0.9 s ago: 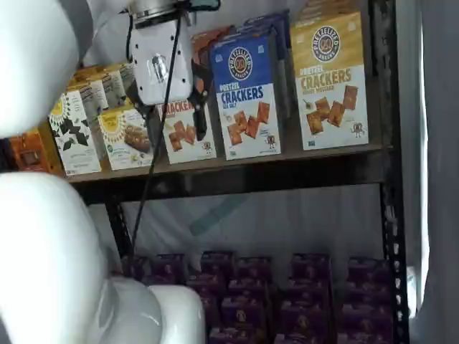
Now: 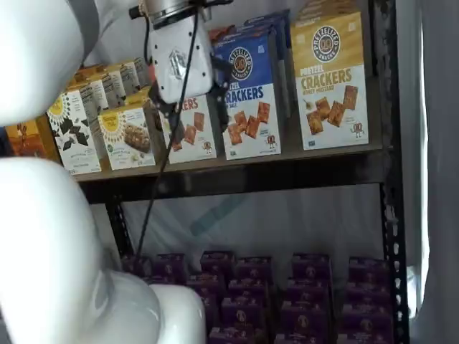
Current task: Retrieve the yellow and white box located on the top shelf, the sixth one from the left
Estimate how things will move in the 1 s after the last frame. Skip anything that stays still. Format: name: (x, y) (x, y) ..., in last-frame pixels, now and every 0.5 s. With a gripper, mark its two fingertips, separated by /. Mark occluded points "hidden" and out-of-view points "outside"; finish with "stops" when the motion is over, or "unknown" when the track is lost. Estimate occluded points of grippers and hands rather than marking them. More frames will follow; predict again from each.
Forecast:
white gripper with black fingers: (178, 143)/(223, 133) (210, 128)/(255, 115) (233, 115)/(280, 101)

